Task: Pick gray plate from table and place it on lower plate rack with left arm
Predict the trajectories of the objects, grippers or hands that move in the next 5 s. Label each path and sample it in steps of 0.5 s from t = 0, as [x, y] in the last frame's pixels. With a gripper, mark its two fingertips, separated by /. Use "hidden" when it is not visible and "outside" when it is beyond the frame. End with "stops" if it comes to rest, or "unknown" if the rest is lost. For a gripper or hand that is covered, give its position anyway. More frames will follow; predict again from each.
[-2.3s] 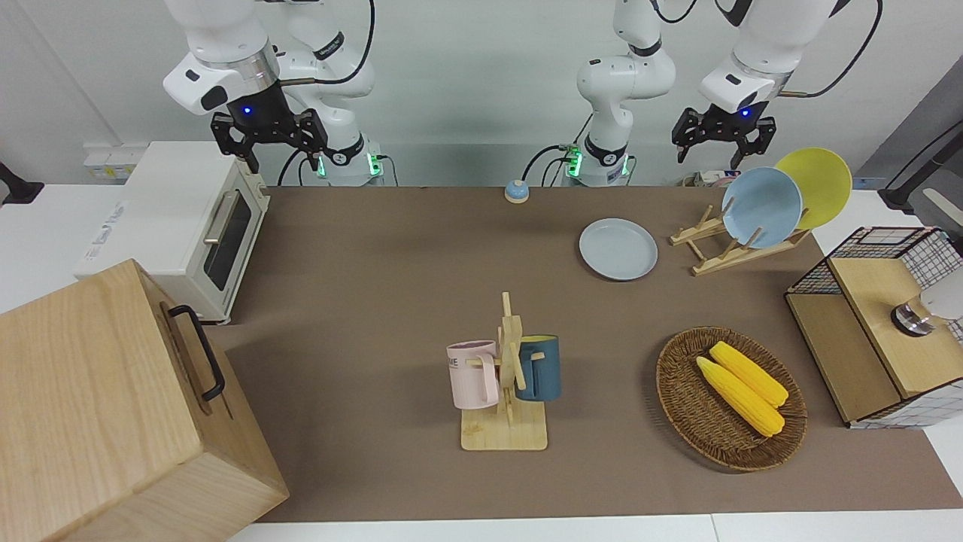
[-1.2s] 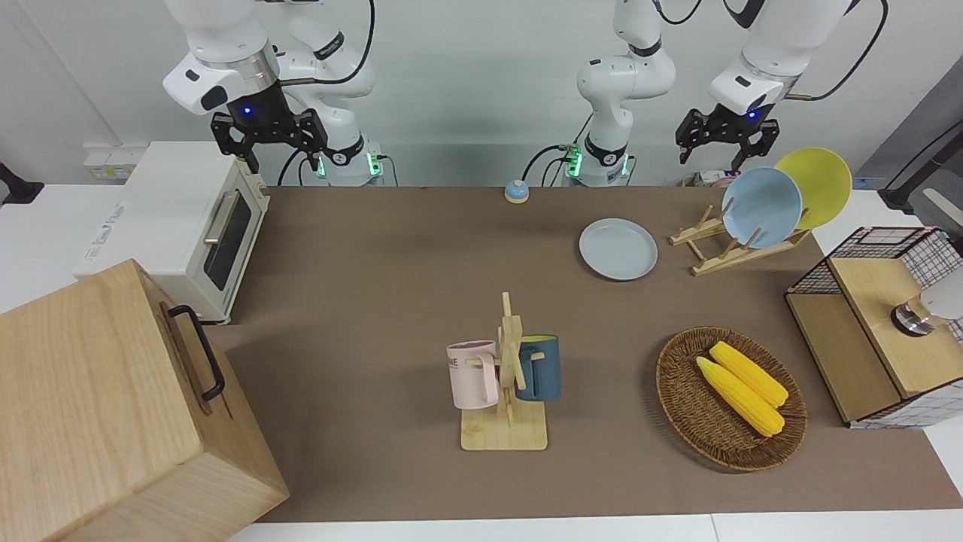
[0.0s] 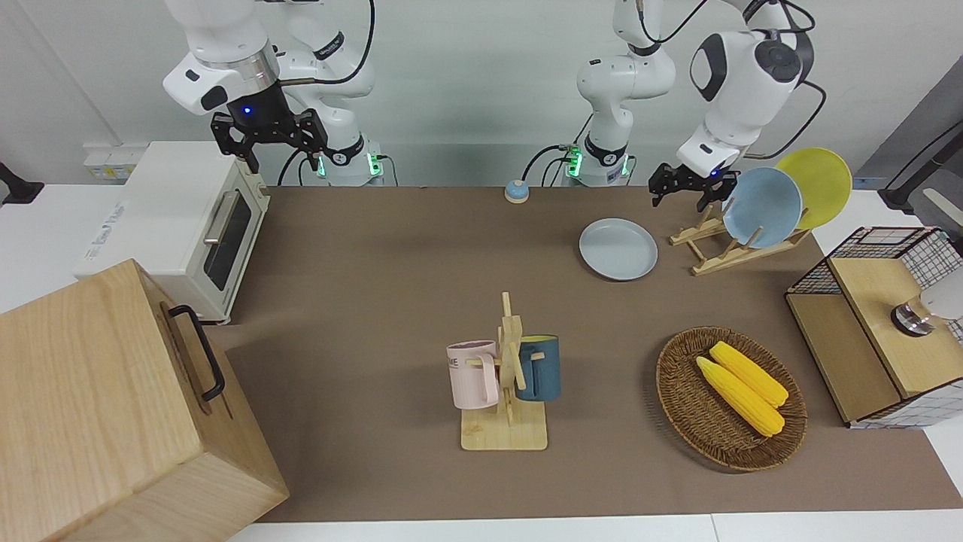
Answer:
gray plate: [618, 248] [618, 248] [618, 248] [618, 248] [617, 247] [612, 242] [607, 238] [608, 232] [615, 223] [632, 211] [669, 192]
robot's left gripper: [657, 204]/[698, 208] [639, 218]/[676, 221] [631, 227]/[668, 230] [628, 234]/[664, 237] [624, 245]/[659, 248] [632, 253]/[649, 254] [635, 250]/[635, 250] [642, 237]/[642, 237] [652, 227]/[652, 227] [686, 204]/[686, 204] [740, 178]/[740, 178]

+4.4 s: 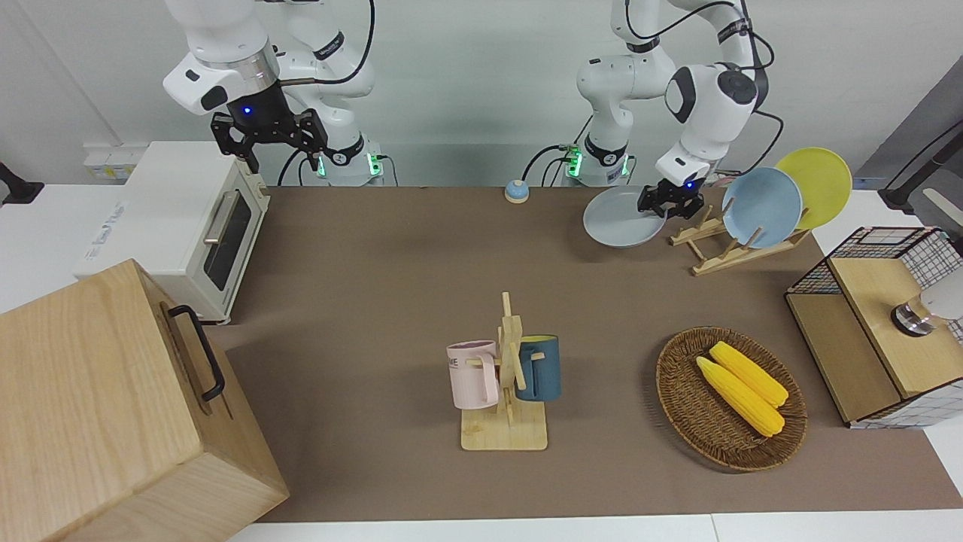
gray plate: [624, 215] [661, 196] [704, 179] [738, 168] [743, 168] [741, 177] [728, 199] [724, 209] [723, 212] [719, 218] [715, 224]
robot's left gripper: [678, 209]/[678, 209] [731, 181]/[731, 181] [774, 165]/[774, 165] [787, 153]/[787, 153] [775, 141]/[775, 141] [780, 148]/[780, 148] [763, 168]/[763, 168] [760, 178]/[760, 178] [757, 187]/[757, 187] [749, 192]/[749, 192] [737, 197]/[756, 178]

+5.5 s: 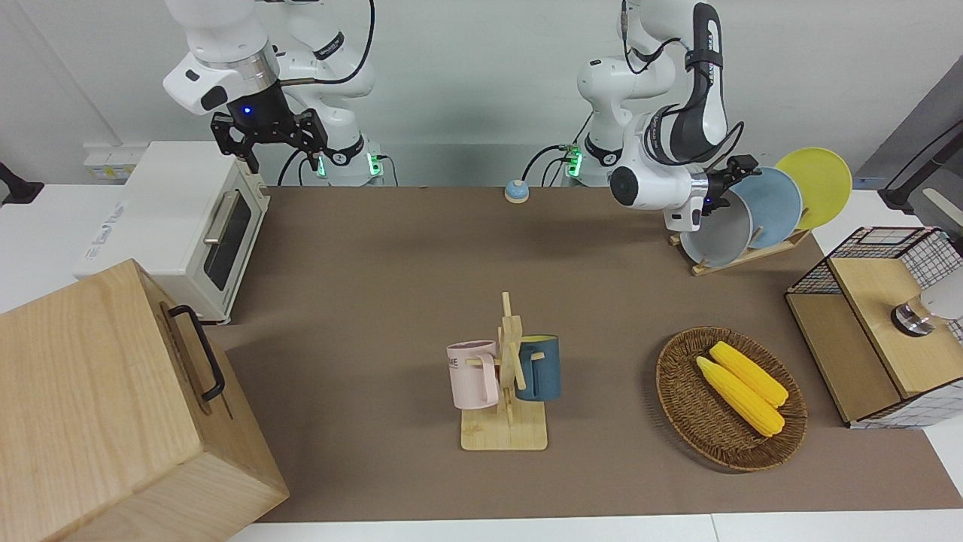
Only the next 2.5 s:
robot's left gripper: [730, 199]/[759, 170] [716, 184]/[752, 152] [663, 171]/[705, 145] [642, 144]/[691, 134] [655, 131]/[705, 136] [679, 120]/[729, 135]

